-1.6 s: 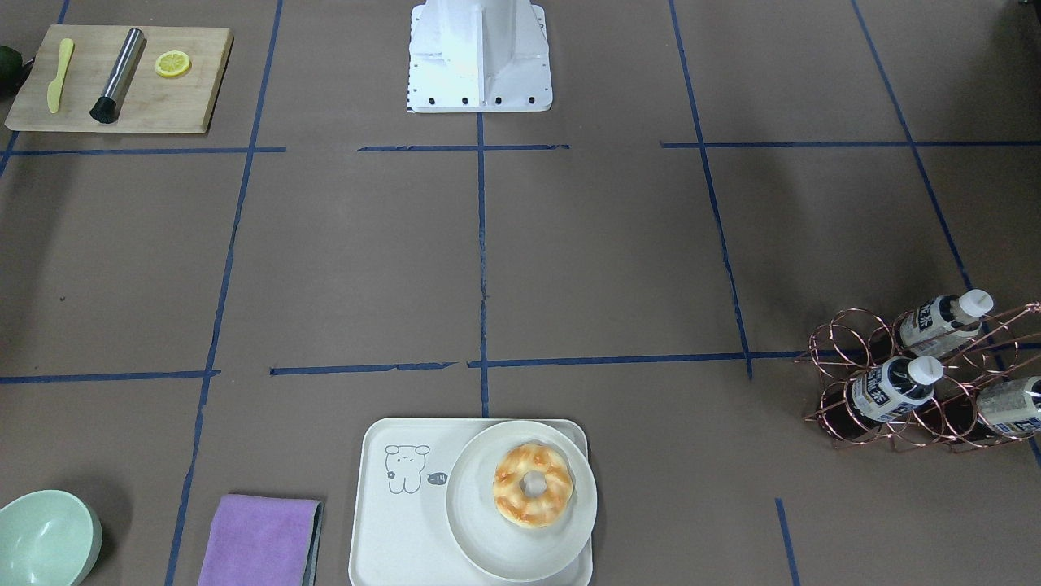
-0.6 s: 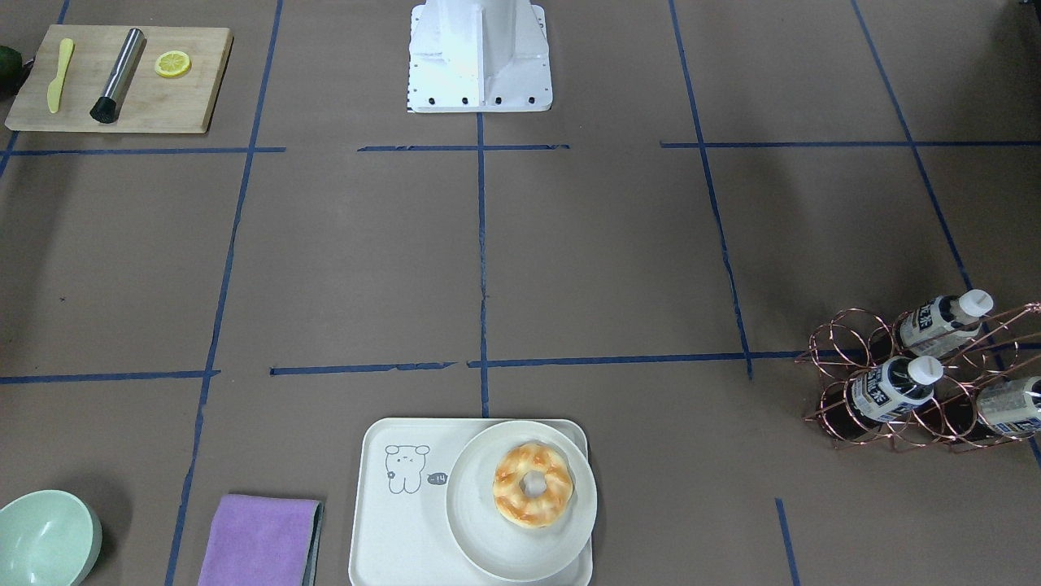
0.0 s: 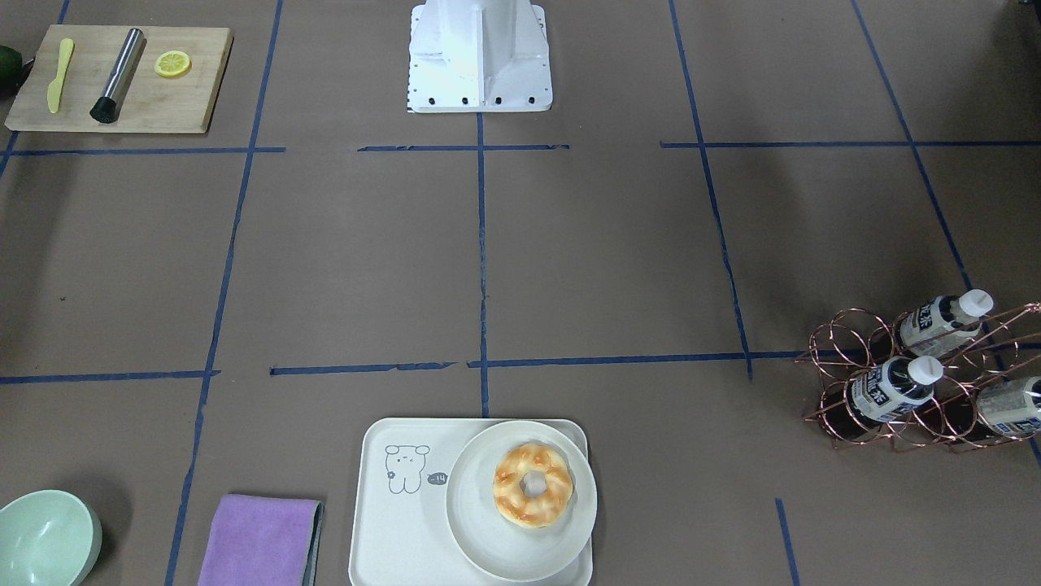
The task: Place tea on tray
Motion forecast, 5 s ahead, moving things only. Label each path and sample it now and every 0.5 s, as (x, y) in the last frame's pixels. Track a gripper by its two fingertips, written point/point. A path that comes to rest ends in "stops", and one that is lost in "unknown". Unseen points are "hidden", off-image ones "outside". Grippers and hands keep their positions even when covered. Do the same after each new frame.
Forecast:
robot's left gripper: outside outside outside outside outside/(1019, 226) outside/(992, 239) (1033, 264)/(966, 268) (1018, 295)/(952, 299) (1011, 300)/(951, 303) (1005, 302)/(950, 304) (1001, 306)/(951, 309)

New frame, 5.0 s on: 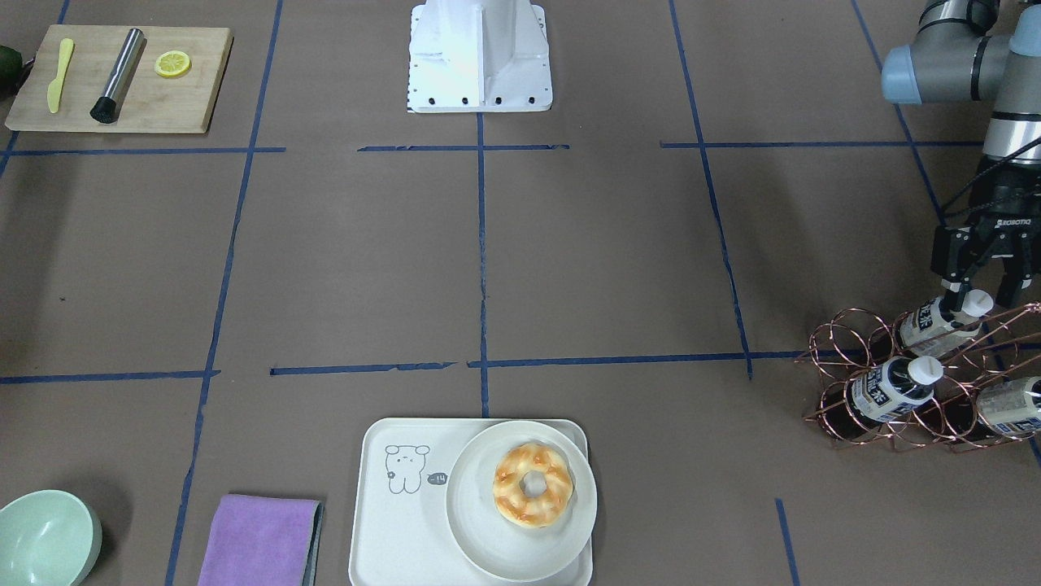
tea bottle with white cap: (935, 327) (925, 325) (915, 322) (917, 320) (938, 318) (956, 314) (968, 303) (930, 279) (857, 248) (784, 216) (684, 212)
tea bottle with white cap: (878, 396) (879, 398) (880, 401) (879, 399) (878, 390) (876, 382) stops
tea bottle with white cap: (1004, 409) (1001, 397) (997, 386) stops
robot's left gripper: (1002, 306)/(951, 308) (995, 310)/(954, 312) (971, 306)/(947, 306) (966, 300)/(942, 299) (988, 301)/(964, 300) (1024, 303)/(998, 303) outside/(1014, 295) outside outside (895, 168)/(866, 166) (688, 167)/(661, 165)

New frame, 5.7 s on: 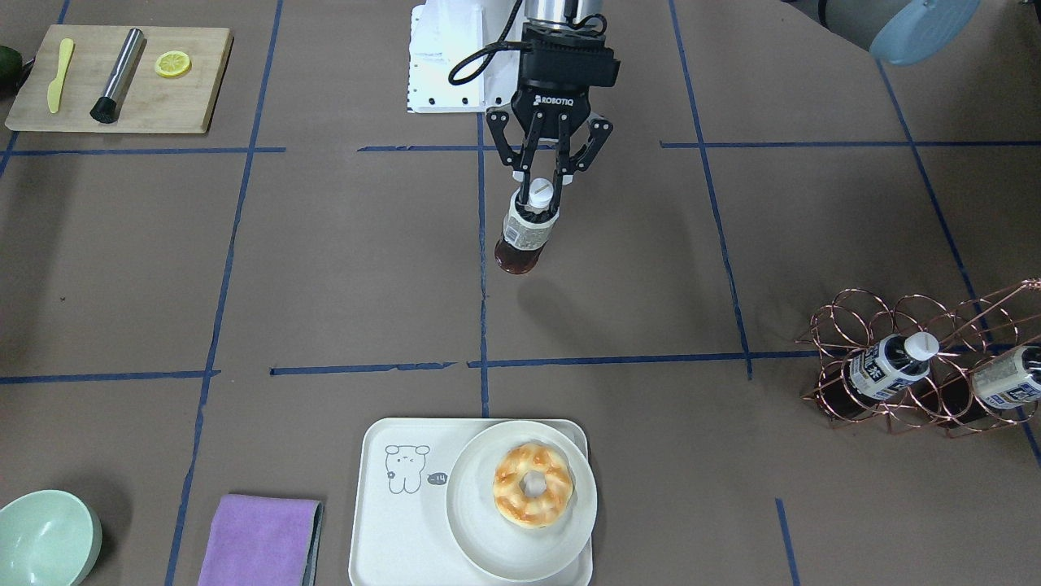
tea bottle with white cap: (527, 228) (501, 250) (492, 254) (483, 253) (474, 252) stops
robot's left gripper: (549, 205)/(523, 203) (518, 226)/(492, 225) (505, 231)/(480, 230) (498, 229)/(473, 227) (505, 227)/(463, 224) (508, 209)/(440, 200) (569, 194)/(494, 181) (714, 217)/(641, 207) (883, 185)/(813, 182) outside/(981, 178) outside
robot's right gripper: outside outside outside outside outside outside outside outside (59, 236)/outside (266, 200)/(189, 208) (424, 167)/(349, 169)

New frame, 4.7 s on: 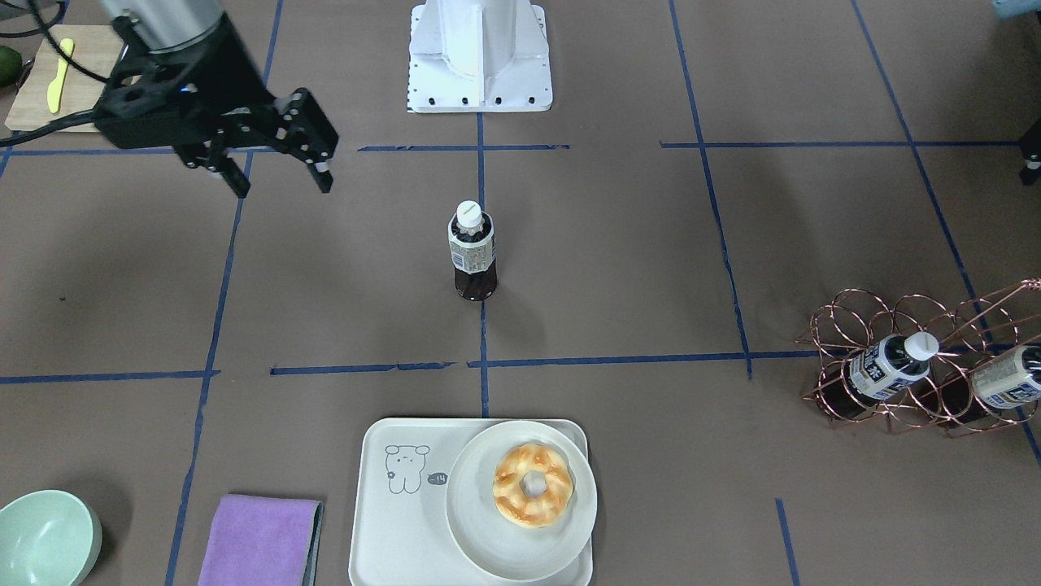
tea bottle with white cap: (473, 252) (473, 252) (473, 252) (473, 252) (473, 252) (473, 252) (470, 248) (466, 243) (459, 248) (433, 334) (406, 420)
robot's left gripper: outside/(1028, 179) outside outside outside outside stops
robot's right gripper: (330, 188)/(253, 194) (457, 165)/(384, 166) (492, 181)/(423, 179) (510, 206)/(447, 203) (504, 217)/(449, 215) (493, 224)/(444, 222) (480, 227)/(446, 225) (477, 222)/(452, 221) (465, 211)/(438, 210) (424, 298)/(394, 297) (389, 416)/(356, 415)

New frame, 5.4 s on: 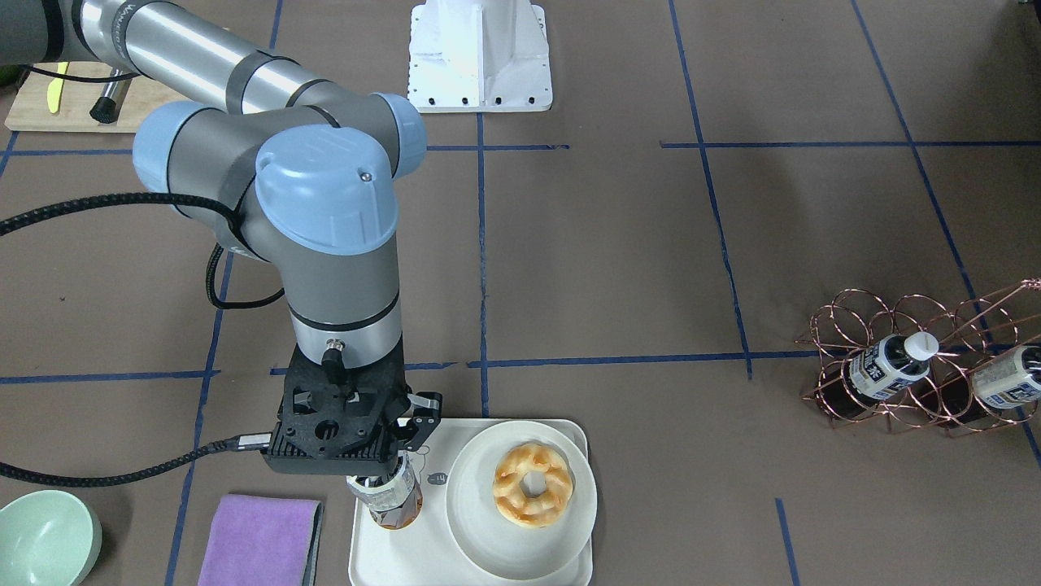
robot's right gripper: (387, 466)/(354, 466) (384, 480)/(352, 480) (387, 475)/(355, 475) (409, 469)/(331, 469) (381, 424)/(290, 427) (231, 270)/(132, 278) (33, 216)/outside outside outside outside outside

